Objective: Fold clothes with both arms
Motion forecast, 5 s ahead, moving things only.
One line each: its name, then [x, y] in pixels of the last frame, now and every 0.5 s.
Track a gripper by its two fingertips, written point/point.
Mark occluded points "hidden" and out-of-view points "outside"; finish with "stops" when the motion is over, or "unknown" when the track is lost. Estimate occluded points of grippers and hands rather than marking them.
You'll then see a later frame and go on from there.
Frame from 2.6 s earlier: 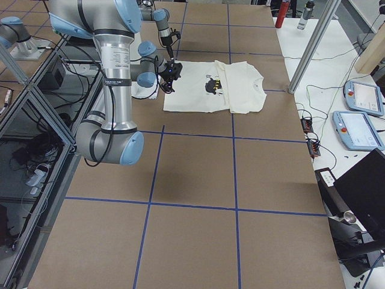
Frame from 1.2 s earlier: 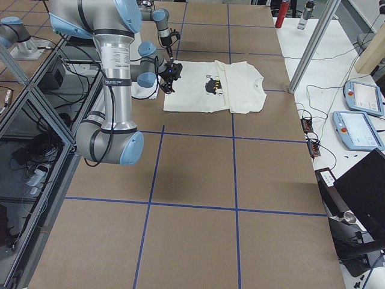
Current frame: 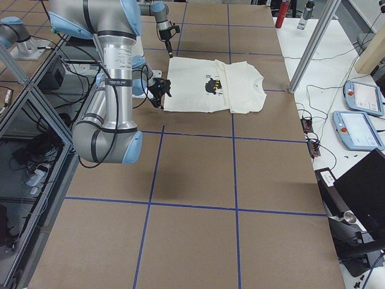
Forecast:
cream printed shirt: [215, 86] [215, 86] [215, 86] [214, 85] [212, 84] [210, 83] [207, 82] [204, 81] [206, 82] [212, 84] [214, 83]
robot's left gripper: [172, 58]/[172, 59] [172, 58]/[172, 58] [172, 58]/[172, 58] [172, 58]/[172, 58] [172, 58]/[172, 58] [166, 49]/[166, 49] [160, 30]/[160, 30] [180, 31]/[180, 31] [202, 38]/[202, 38] [216, 48]/[216, 48] [222, 58]/[222, 58]
robot's right gripper: [170, 99]/[163, 110] [168, 105]/[164, 111] [167, 107]/[163, 113] [167, 108]/[164, 112] [167, 107]/[167, 107] [163, 90]/[163, 90] [161, 77]/[161, 77] [181, 71]/[180, 71] [210, 82]/[210, 82] [228, 93]/[228, 93] [233, 100]/[233, 100]

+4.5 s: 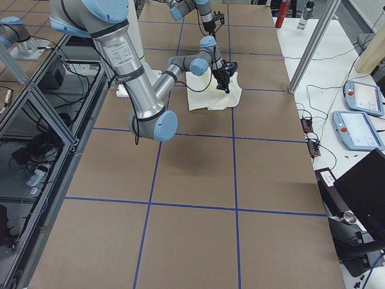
robot's left gripper: [216, 48]/[216, 48] [222, 58]/[222, 58] [227, 54]/[227, 54] [228, 53]/[229, 53] [229, 53]/[229, 53] [229, 54]/[229, 54] [228, 52]/[228, 55] [217, 44]/[216, 50] [203, 52]/[203, 55] [199, 57]/[199, 59] [197, 58]/[197, 60]
robot's right gripper: [228, 93]/[228, 94] [233, 100]/[233, 100] [236, 97]/[236, 97] [236, 99]/[236, 99] [236, 101]/[236, 101] [236, 102]/[236, 102] [237, 97]/[234, 103] [237, 91]/[233, 102] stops

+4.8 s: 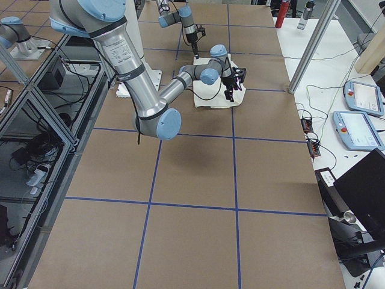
cream printed shirt: [218, 82] [218, 82] [218, 82] [218, 82] [218, 82] [219, 82] [224, 76] [230, 71] [236, 70] stops
robot's left gripper: [198, 58]/[198, 60] [196, 59]/[196, 61] [196, 59]/[196, 61] [196, 59]/[196, 61] [195, 60]/[195, 62] [195, 61]/[195, 61] [209, 52]/[209, 52] [240, 48]/[240, 48] [260, 53]/[260, 53] [264, 48]/[264, 52] [259, 41]/[257, 48]
robot's right gripper: [236, 91]/[233, 102] [236, 91]/[233, 102] [236, 91]/[233, 102] [236, 92]/[233, 102] [236, 92]/[233, 102] [236, 91]/[232, 102] [236, 91]/[233, 102] [236, 90]/[233, 101] [236, 87]/[233, 98] [236, 85]/[232, 96] [236, 80]/[232, 90]

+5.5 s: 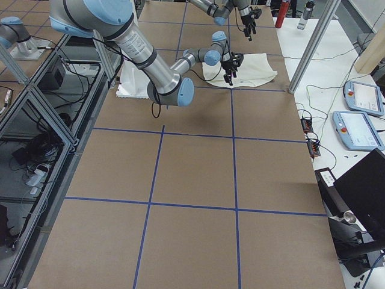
cream printed shirt: [239, 70] [239, 70] [239, 70] [239, 70] [236, 74] [231, 79] [228, 82] [225, 84] [221, 86] stops
robot's left gripper: [255, 35]/[251, 42] [253, 35]/[249, 41] [253, 35]/[249, 41] [253, 35]/[249, 41] [253, 34]/[248, 41] [253, 34]/[249, 41] [253, 34]/[248, 41] [247, 33]/[243, 38] [232, 29]/[230, 32] [226, 28]/[224, 30] [225, 28]/[223, 31]
robot's right gripper: [235, 78]/[232, 86] [231, 80]/[228, 86] [228, 82]/[226, 87] [228, 82]/[226, 87] [227, 86]/[227, 86] [219, 90]/[218, 90] [205, 96]/[205, 96] [203, 91]/[202, 95] [199, 82]/[196, 92] [190, 84]/[191, 90] [186, 87]/[188, 90]

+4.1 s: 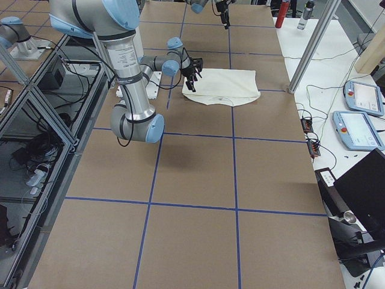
robot's left gripper: [229, 28]/[227, 30] [226, 28]/[224, 30] [225, 28]/[223, 31] [225, 28]/[223, 31] [225, 28]/[223, 31] [225, 28]/[223, 31] [225, 28]/[223, 31] [225, 28]/[223, 31] [220, 32]/[219, 33] [206, 41]/[207, 42] [191, 59]/[195, 61]
robot's right gripper: [197, 82]/[195, 92] [188, 84]/[190, 90] [185, 87]/[187, 90] [184, 89]/[186, 92] [186, 90]/[186, 90] [187, 91]/[187, 91] [183, 99]/[183, 99] [183, 90]/[183, 97] [191, 77]/[190, 90] [201, 80]/[198, 93] [203, 81]/[200, 95]

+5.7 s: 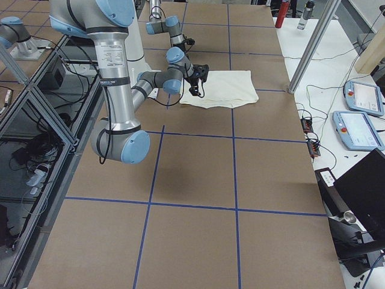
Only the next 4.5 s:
robot's right gripper: [203, 81]/[200, 95] [203, 81]/[200, 95] [203, 81]/[200, 95] [203, 81]/[200, 94] [203, 80]/[200, 94] [204, 80]/[200, 94] [202, 83]/[196, 94] [196, 91]/[190, 99] [194, 96]/[188, 104] [196, 97]/[190, 104]

